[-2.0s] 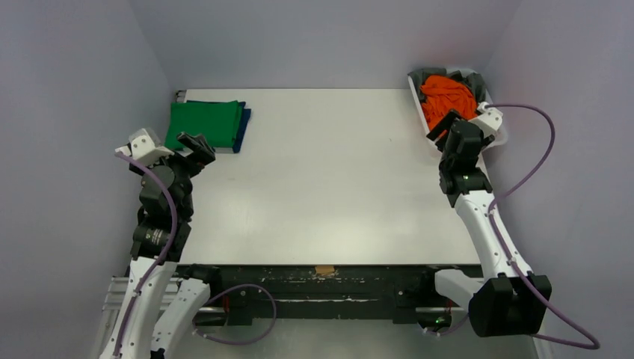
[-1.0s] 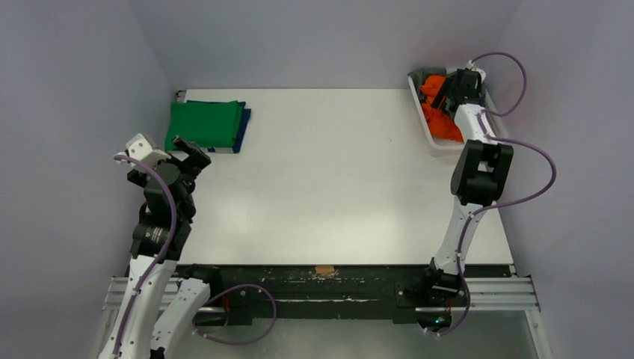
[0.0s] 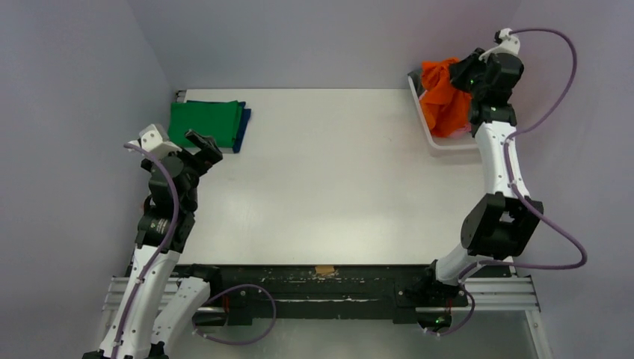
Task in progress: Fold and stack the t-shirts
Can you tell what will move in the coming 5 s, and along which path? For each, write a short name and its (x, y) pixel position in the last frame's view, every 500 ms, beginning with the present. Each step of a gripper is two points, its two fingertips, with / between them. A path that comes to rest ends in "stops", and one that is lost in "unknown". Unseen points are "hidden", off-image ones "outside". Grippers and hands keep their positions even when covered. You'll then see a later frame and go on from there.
orange t-shirt: (447, 98) (378, 115) (299, 143) (325, 184) (325, 184) (325, 184) (326, 184) (324, 184) (322, 184) (329, 183) (339, 183)
robot's left gripper: (183, 154)/(210, 137) (200, 149)/(227, 137) (199, 163)/(227, 150) (222, 182)/(247, 168) (229, 189)/(251, 173) (218, 196)/(237, 176) (218, 197)/(237, 177) (230, 198)/(247, 180) (240, 192)/(258, 177) (245, 190)/(264, 178) (252, 192)/(270, 181)
robot's right gripper: (450, 65)/(450, 65) (366, 37)/(366, 37) (344, 91)/(344, 91) (378, 142)/(386, 143) (307, 171)/(313, 166) (270, 212)/(271, 203) (270, 206)/(270, 206) (272, 191)/(272, 191) (343, 137)/(343, 137) (380, 132)/(380, 132) (402, 135)/(402, 135)

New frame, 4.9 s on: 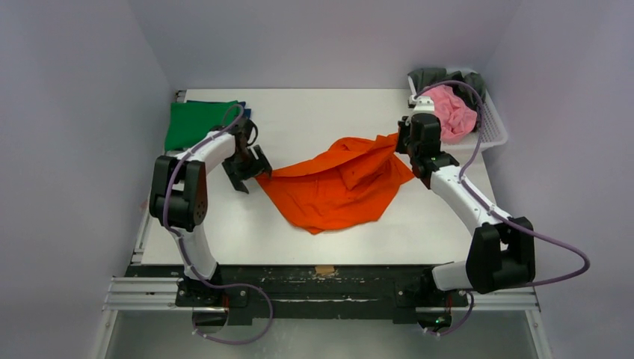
orange t-shirt: (338, 183) (345, 183) (346, 183) (346, 183) (338, 159) (352, 134) (341, 169) (336, 198) (334, 198) stops
robot's left gripper: (250, 192)/(269, 181) (258, 184)/(275, 172) (268, 182)/(272, 178) (269, 173)/(269, 173) (264, 125)/(264, 125) (223, 75)/(223, 75) (160, 101)/(160, 101) (212, 93)/(212, 93) (248, 135)/(248, 135) (240, 123)/(258, 111) (255, 134)/(277, 121)
robot's right gripper: (399, 135)/(399, 135) (407, 138)/(407, 138) (407, 139)/(407, 139) (408, 138)/(408, 138) (419, 116)/(419, 116) (469, 59)/(469, 59) (532, 69)/(532, 69) (467, 67)/(467, 67) (393, 107)/(393, 107) (370, 102)/(375, 101) (374, 102)/(382, 101)

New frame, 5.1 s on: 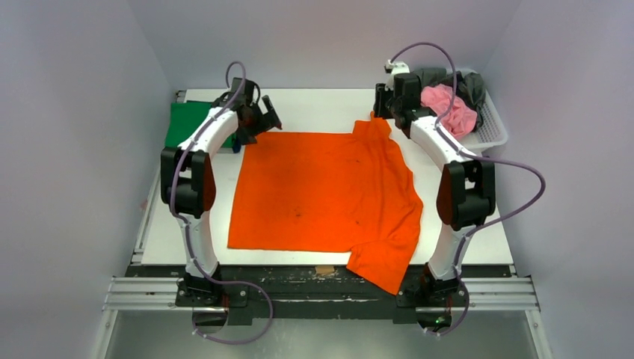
orange t-shirt: (331, 198) (331, 198) (331, 198) (331, 198) (331, 198) (331, 198) (331, 198) (335, 198) (336, 198) (337, 197) (341, 188)
robot's left gripper: (258, 140)/(279, 127) (255, 175)/(277, 163) (242, 192)/(266, 181) (238, 192)/(263, 181) (239, 191)/(263, 179) (239, 191)/(263, 179) (239, 190)/(263, 179) (239, 189)/(263, 177) (246, 174)/(269, 162) (266, 163)/(287, 150) (270, 153)/(290, 139)
robot's right gripper: (375, 107)/(383, 106) (396, 166)/(404, 167) (416, 176)/(422, 178) (405, 173)/(411, 176) (405, 171)/(410, 173) (405, 163)/(411, 165) (406, 167)/(407, 167) (424, 180)/(425, 181) (408, 154)/(416, 157) (389, 145)/(397, 149) (383, 125)/(391, 129)

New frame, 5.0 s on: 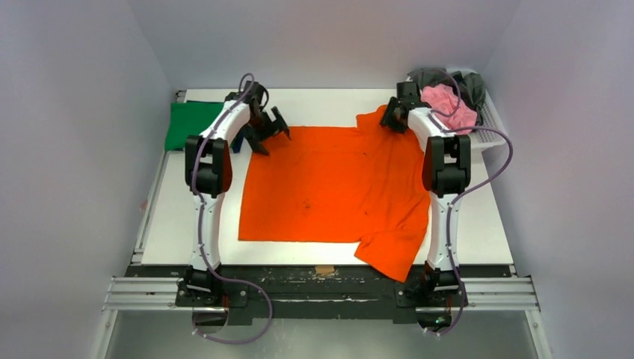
orange t-shirt: (341, 187) (345, 173) (345, 173) (345, 173) (345, 173) (345, 173) (344, 172) (341, 171) stops
robot's left gripper: (270, 153)/(290, 139) (269, 144)/(287, 128) (267, 132)/(285, 116) (238, 132)/(263, 117) (242, 228)/(263, 215) (249, 237)/(258, 231) (257, 228)/(257, 228) (242, 218)/(242, 218) stops
robot's right gripper: (383, 124)/(391, 128) (377, 107)/(385, 112) (383, 99)/(393, 102) (406, 101)/(418, 105) (405, 111)/(417, 115) (402, 114)/(413, 118) (401, 113)/(412, 118) (400, 118)/(411, 122) (375, 179)/(386, 180) (388, 239)/(396, 240) (389, 247)/(389, 247)

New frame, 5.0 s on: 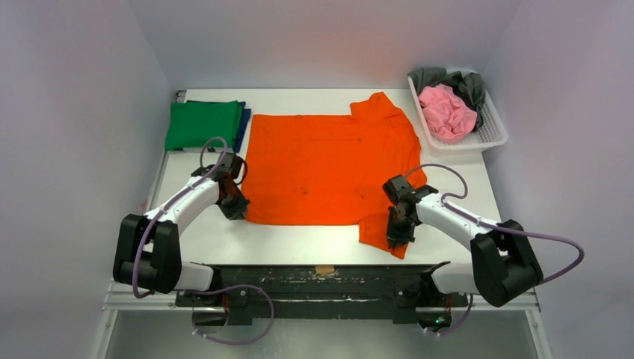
orange t-shirt: (339, 171) (339, 174) (338, 169) (339, 162) (339, 158) (339, 158) (339, 158) (339, 158) (339, 158) (343, 172) (351, 196)
robot's left gripper: (244, 217)/(244, 217) (240, 226)/(240, 226) (247, 204)/(247, 204) (248, 180)/(248, 180) (248, 170)/(248, 170) (237, 177)/(259, 161) (245, 175)/(266, 158) (248, 174)/(269, 157) (263, 174)/(283, 159) (268, 197)/(290, 182) (268, 226)/(292, 212)
robot's right gripper: (389, 247)/(390, 247) (390, 257)/(390, 257) (383, 211)/(383, 211) (388, 178)/(388, 178) (388, 158)/(388, 158) (385, 148)/(394, 150) (370, 167)/(379, 169) (389, 132)/(399, 135) (362, 164)/(373, 164) (371, 182)/(384, 184) (383, 209)/(397, 213)

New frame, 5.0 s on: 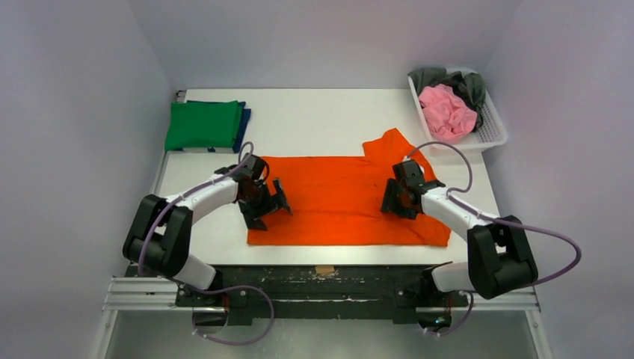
robot's left gripper: (268, 228)/(291, 215) (263, 232)/(287, 219) (259, 175)/(280, 160) (260, 150)/(281, 136) (264, 157)/(282, 145) (266, 165)/(276, 160) (269, 169)/(269, 169) (266, 169)/(266, 169) (266, 167)/(266, 167) stops
robot's right gripper: (384, 211)/(398, 215) (385, 211)/(402, 216) (370, 170)/(390, 175) (366, 170)/(386, 173) (366, 169)/(386, 172) (367, 168)/(388, 171) (371, 168)/(392, 171) (382, 138)/(403, 143) (382, 135)/(399, 140) (396, 149)/(396, 149) (402, 145)/(402, 145)

